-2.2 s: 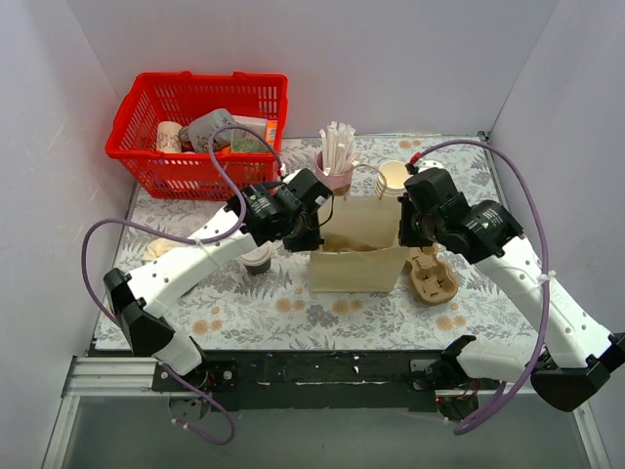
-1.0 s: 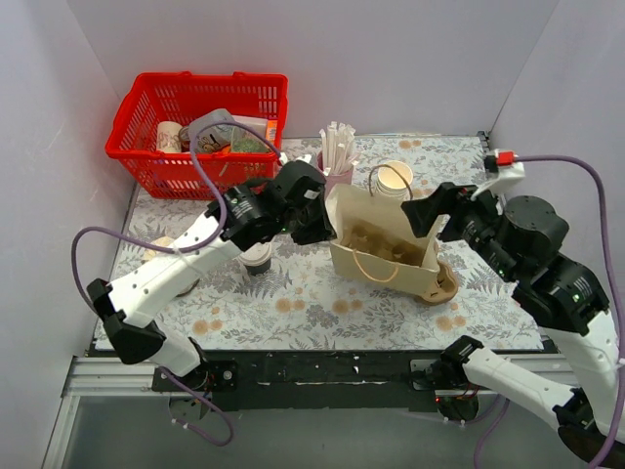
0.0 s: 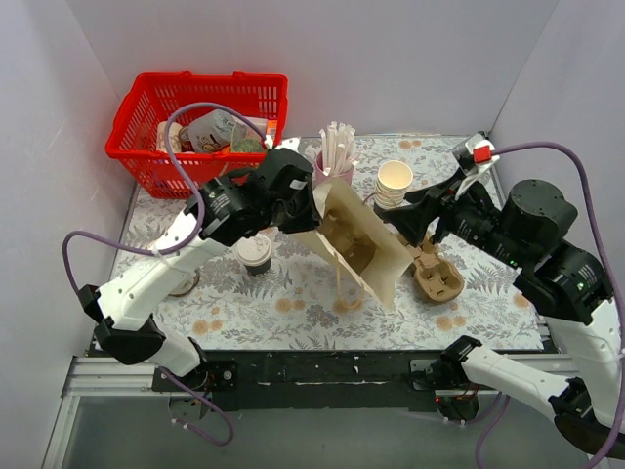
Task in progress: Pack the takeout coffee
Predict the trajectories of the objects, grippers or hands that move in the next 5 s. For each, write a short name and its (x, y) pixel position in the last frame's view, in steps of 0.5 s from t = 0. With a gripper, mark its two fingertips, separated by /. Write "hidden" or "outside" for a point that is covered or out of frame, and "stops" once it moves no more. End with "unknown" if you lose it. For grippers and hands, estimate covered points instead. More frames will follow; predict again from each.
brown paper bag: (355, 241) (363, 232) (362, 243) (363, 253) (359, 263) (359, 263) (363, 265) (360, 263) (357, 261) (355, 256) (352, 243)
brown pulp cup carrier: (348, 239) (361, 236) (360, 246) (361, 256) hidden hidden hidden hidden hidden hidden (353, 255)
robot's left gripper: (320, 220)/(321, 220) (325, 230)/(327, 230) (322, 238)/(323, 238) (330, 231)/(332, 231) (333, 234)/(334, 234) (331, 233)/(332, 233) (329, 236)/(331, 236) (329, 237)/(331, 237) (321, 240)/(323, 240) (316, 239)/(317, 239) (313, 235)/(315, 235)
robot's right gripper: (383, 209)/(404, 194) (379, 208)/(399, 194) (355, 223)/(366, 216) (347, 252)/(352, 248) (338, 257)/(342, 252) (341, 266)/(344, 262) (332, 253)/(336, 248) (335, 277)/(339, 273) (337, 283)/(341, 278) (343, 289)/(346, 285) (334, 255)/(341, 249)

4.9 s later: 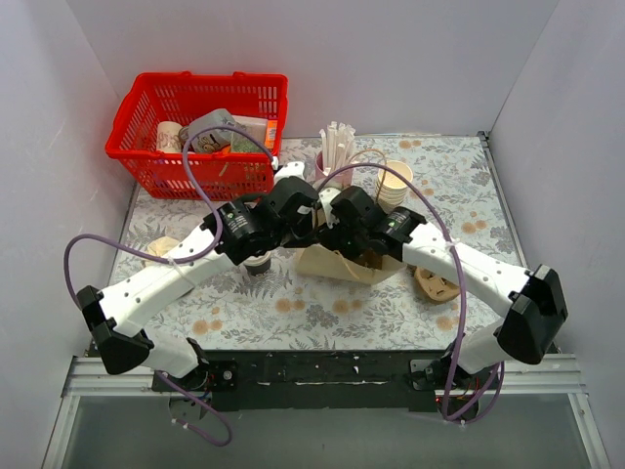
brown paper bag: (352, 242) (354, 246) (362, 261) (363, 264) (363, 257) (363, 257) (362, 257) (355, 262) (355, 262) (355, 262) (371, 246)
brown pulp cup carrier: (353, 255) hidden (359, 268) hidden hidden hidden (357, 271) hidden hidden hidden hidden
robot's left gripper: (313, 234)/(314, 234) (315, 238)/(317, 238) (316, 247)/(318, 247) (317, 247)/(319, 247) (320, 248)/(322, 248) (319, 251)/(320, 251) (316, 247)/(318, 246) (286, 257)/(319, 249) (243, 237)/(279, 217) (246, 241)/(275, 224) (257, 243)/(275, 235)
robot's right gripper: (330, 259)/(341, 249) (342, 263)/(360, 252) (326, 240)/(344, 229) (351, 270)/(362, 262) (358, 295)/(365, 289) (337, 236)/(355, 223) (362, 204)/(395, 186) (379, 195)/(415, 183) (344, 186)/(378, 170) (340, 217)/(372, 204) (384, 213)/(421, 206)

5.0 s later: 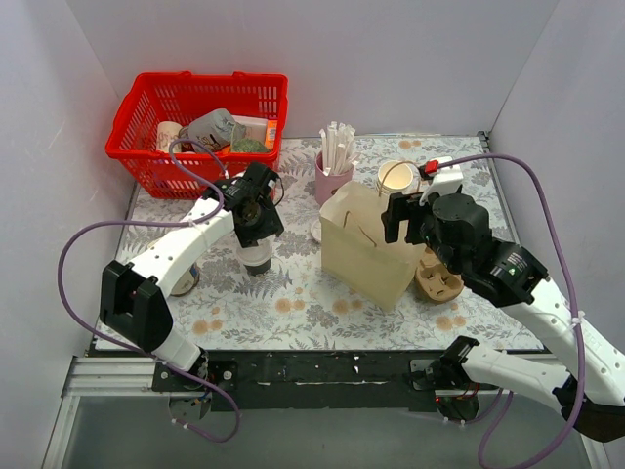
brown paper bag: (372, 245) (372, 245) (372, 245) (372, 245) (372, 245) (372, 245) (371, 245) (367, 242) (357, 237) (321, 273) (321, 279)
black coffee cup with white lid: (255, 255) (255, 255) (255, 255) (255, 255) (259, 254) (256, 247) (250, 240) (244, 233) (239, 229) stops
brown pulp cup carrier: hidden hidden hidden hidden hidden hidden hidden hidden hidden (333, 273) (323, 295)
robot's left gripper: (257, 243)/(275, 235) (261, 244)/(275, 238) (260, 245)/(271, 242) (263, 245)/(269, 244) (266, 243)/(271, 242) (265, 241)/(270, 240) (251, 229)/(257, 228) (245, 220)/(251, 220) (241, 223)/(247, 222) stops
robot's right gripper: (384, 213)/(420, 206) (370, 217)/(403, 204) (375, 214)/(407, 201) (377, 214)/(410, 201) (375, 215)/(409, 201) (398, 195)/(434, 188) (417, 227)/(455, 233) (402, 245)/(414, 247) (393, 238)/(393, 238) (361, 235)/(361, 235) (352, 232)/(352, 232)

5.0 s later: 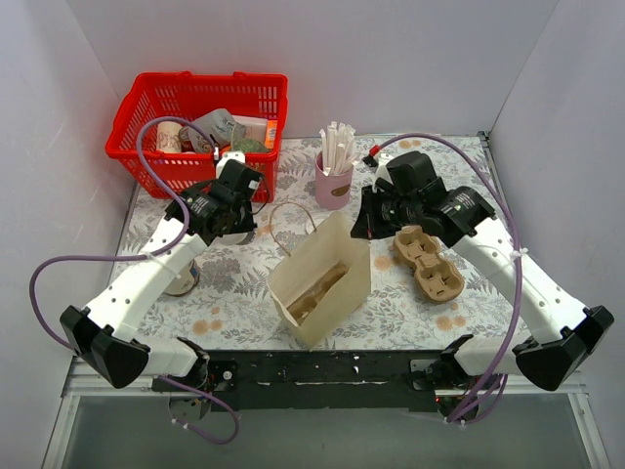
black coffee cup with white lid: (235, 228) (259, 157) (308, 132) (336, 196) (333, 230) (336, 243) (335, 252) hidden hidden hidden hidden
robot's left gripper: (238, 222)/(243, 221) (238, 153)/(245, 154) (302, 139)/(305, 146) (316, 211)/(315, 218) (322, 241)/(320, 247) (326, 250)/(324, 256) (334, 260)/(331, 266) (337, 266)/(334, 271) (334, 270)/(330, 275) stops
robot's right gripper: (352, 232)/(352, 232) (352, 225)/(375, 221) (400, 201)/(437, 201) (410, 211)/(448, 212) (408, 212)/(446, 213) (404, 216)/(442, 216) (399, 214)/(436, 214) (395, 213)/(432, 211) (391, 216)/(427, 213) (391, 216)/(427, 213) (394, 220)/(430, 218)

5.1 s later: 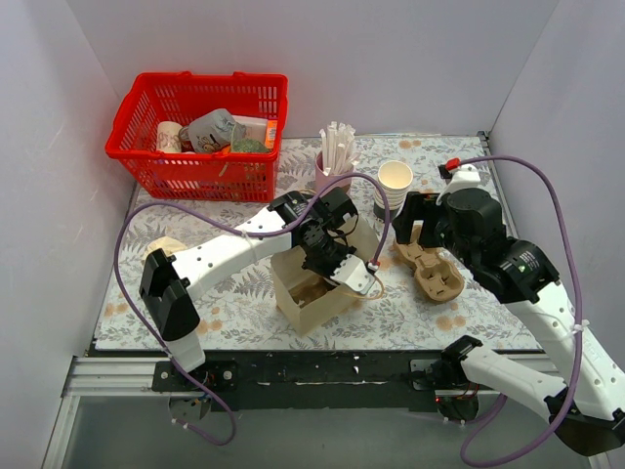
brown paper bag: (323, 274) (323, 276) (325, 284) (340, 297) (348, 291) stops
brown pulp cup carrier: (323, 289) (323, 291) (326, 296) (341, 306) (350, 309) stops
robot's left gripper: (334, 274)/(331, 279) (339, 267)/(328, 282) (346, 256)/(331, 280) (353, 221)/(337, 261) (362, 153)/(373, 200) (320, 69)/(365, 84) (305, 128)/(340, 133) (317, 153)/(341, 156) (321, 170)/(334, 171) (328, 167)/(330, 167) (323, 156)/(325, 156)
robot's right gripper: (395, 220)/(431, 218) (397, 219)/(432, 218) (398, 219)/(434, 218) (400, 218)/(436, 218) (406, 218)/(442, 219) (408, 208)/(446, 210) (404, 205)/(443, 206) (406, 211)/(444, 213) stops

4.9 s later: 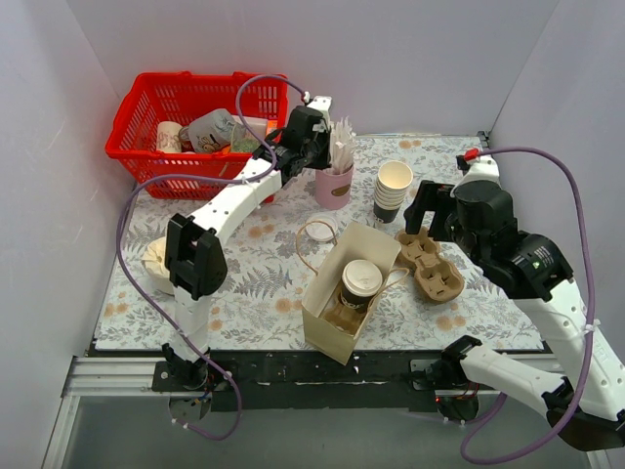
white wrapped straw: (331, 156) (331, 156) (329, 159) (323, 151) (315, 131) (341, 210) (335, 240) (342, 268) (349, 268) (339, 284) (338, 305)
robot's left gripper: (326, 157)/(328, 157) (320, 160)/(322, 161) (320, 148)/(323, 149) (315, 148)/(318, 148) (293, 125)/(296, 126) (307, 199)/(308, 202) (307, 225)/(307, 228) (313, 252)/(313, 255) (337, 251)/(336, 255) (314, 280)/(313, 283) (325, 285)/(313, 301)
robot's right gripper: (408, 211)/(446, 214) (410, 211)/(448, 214) (405, 211)/(443, 213) (404, 210)/(441, 211) (398, 210)/(434, 208) (400, 220)/(436, 217) (399, 224)/(435, 221) (395, 225)/(430, 221) (393, 226)/(428, 221) (389, 228)/(425, 225) (385, 229)/(420, 227)

